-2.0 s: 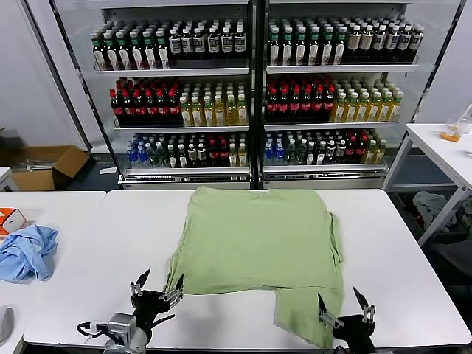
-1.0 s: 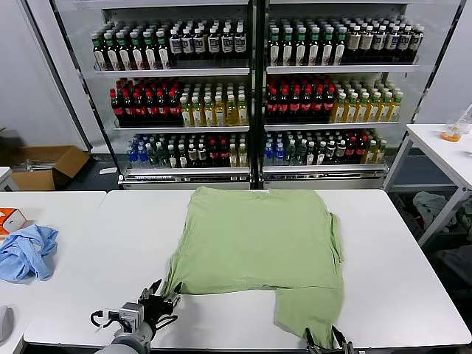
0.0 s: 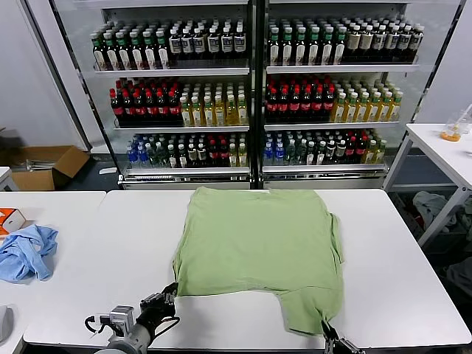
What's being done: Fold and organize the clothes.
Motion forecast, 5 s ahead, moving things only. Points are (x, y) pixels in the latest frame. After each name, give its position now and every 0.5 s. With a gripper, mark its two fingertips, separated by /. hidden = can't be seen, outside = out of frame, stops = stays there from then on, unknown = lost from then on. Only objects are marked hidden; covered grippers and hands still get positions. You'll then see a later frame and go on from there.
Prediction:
green polo shirt: (265, 251) (262, 248) (262, 247) (262, 247) (262, 247) (262, 242) (261, 232) (262, 226) stops
robot's left gripper: (173, 281)/(176, 281) (166, 281)/(171, 281) (164, 286)/(186, 288) (165, 286)/(185, 288) (175, 288)/(178, 289) (170, 269)/(172, 269) (177, 248)/(179, 248) (188, 230)/(189, 230) (190, 221)/(192, 221) (182, 225)/(191, 224) (168, 236)/(191, 234)
robot's right gripper: (327, 310)/(324, 310) (329, 303)/(326, 303) (329, 303)/(327, 303) (331, 301)/(328, 301) (332, 294)/(329, 294) (340, 266)/(337, 267) (340, 233)/(338, 233) (334, 218)/(332, 219) (326, 224)/(324, 225) (328, 230)/(317, 233) (345, 245)/(318, 250)

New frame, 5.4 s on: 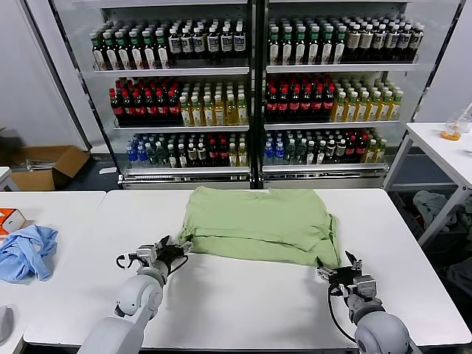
green polo shirt: (263, 225) (262, 227) (261, 229) (260, 239) (256, 258) (253, 273) stops
robot's left gripper: (171, 237)/(191, 235) (182, 240)/(188, 239) (183, 246)/(185, 246) (182, 268)/(184, 268) (165, 291)/(167, 291) (151, 297)/(163, 297) (129, 266)/(158, 265) (143, 242)/(170, 241) (159, 229)/(183, 229) (165, 228)/(189, 228) (174, 230)/(185, 231)
robot's right gripper: (341, 255)/(318, 259) (332, 258)/(325, 259) (331, 260)/(329, 260) (337, 273)/(334, 273) (339, 293)/(337, 294) (341, 305)/(333, 309) (351, 261)/(324, 270) (340, 229)/(313, 235) (320, 218)/(296, 222) (303, 213)/(280, 215) (296, 217)/(280, 218)

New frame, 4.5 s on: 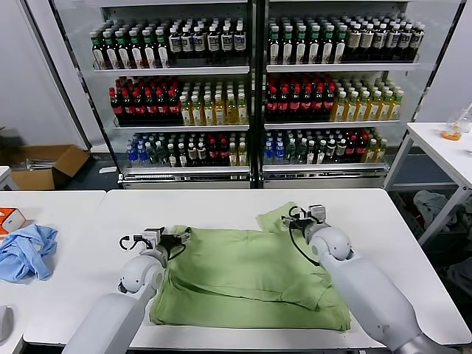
green polo shirt: (252, 274) (252, 273) (250, 274) (250, 274) (251, 274) (250, 282) (249, 291) (249, 291) (249, 291) (244, 290) (205, 288)
robot's left gripper: (165, 228)/(189, 228) (174, 230)/(185, 231) (178, 234)/(179, 234) (173, 229)/(174, 229) (167, 230)/(168, 230) (164, 246)/(166, 246) (166, 257)/(168, 257) (159, 260)/(174, 262) (157, 274)/(183, 276) (164, 277)/(172, 278) (128, 275)/(130, 275)
robot's right gripper: (303, 213)/(280, 215) (296, 217)/(280, 218) (287, 220)/(284, 220) (289, 212)/(288, 212) (305, 210)/(303, 210) (316, 236)/(314, 236) (324, 263)/(322, 263) (332, 268)/(317, 270) (343, 269)/(312, 274) (344, 266)/(313, 271) (344, 262)/(313, 266)

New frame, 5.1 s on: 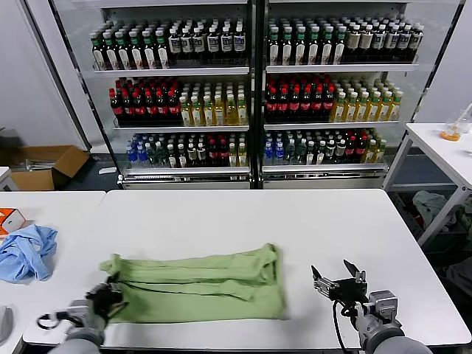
green polo shirt: (197, 288) (201, 285) (206, 283) (209, 281) (209, 282) (209, 282) (209, 282) (209, 282) (211, 282) (187, 279) (114, 262)
robot's left gripper: (114, 271)/(116, 271) (109, 247)/(111, 247) (181, 249)/(182, 248) (220, 254)/(226, 251) (208, 256)/(227, 248) (149, 268)/(175, 260) (151, 275)/(178, 269) (164, 276)/(181, 272) (172, 275)/(174, 274) (149, 262)/(151, 261) (79, 228)/(80, 227)
robot's right gripper: (343, 260)/(312, 265) (342, 255)/(311, 260) (342, 251)/(311, 257) (341, 250)/(311, 256) (339, 250)/(309, 256) (338, 251)/(308, 257) (343, 250)/(312, 257) (345, 249)/(314, 255) stops

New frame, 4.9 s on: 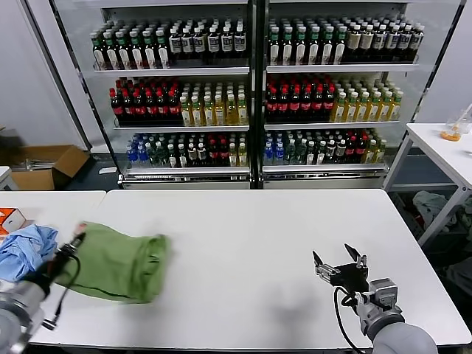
green polo shirt: (112, 263) (120, 258) (185, 251) (226, 252) (226, 252) (226, 252) (226, 252) (232, 250) (242, 246) (253, 241) (260, 238)
robot's left gripper: (86, 237)/(88, 235) (126, 224)/(128, 223) (213, 222)/(215, 221) (261, 221)/(269, 218) (250, 222)/(274, 218) (164, 236)/(190, 229) (130, 249)/(159, 241) (126, 255)/(156, 246) (127, 257)/(156, 249) (131, 259)/(161, 252) (137, 257)/(169, 253)
robot's right gripper: (345, 245)/(314, 251) (344, 245)/(313, 252) (348, 243)/(316, 249) (348, 240)/(317, 246) (340, 240)/(310, 245) (302, 236)/(276, 236) (278, 236)/(255, 234) (268, 235)/(260, 235) (283, 224)/(281, 224) (299, 212)/(292, 213) (325, 213)/(301, 218)

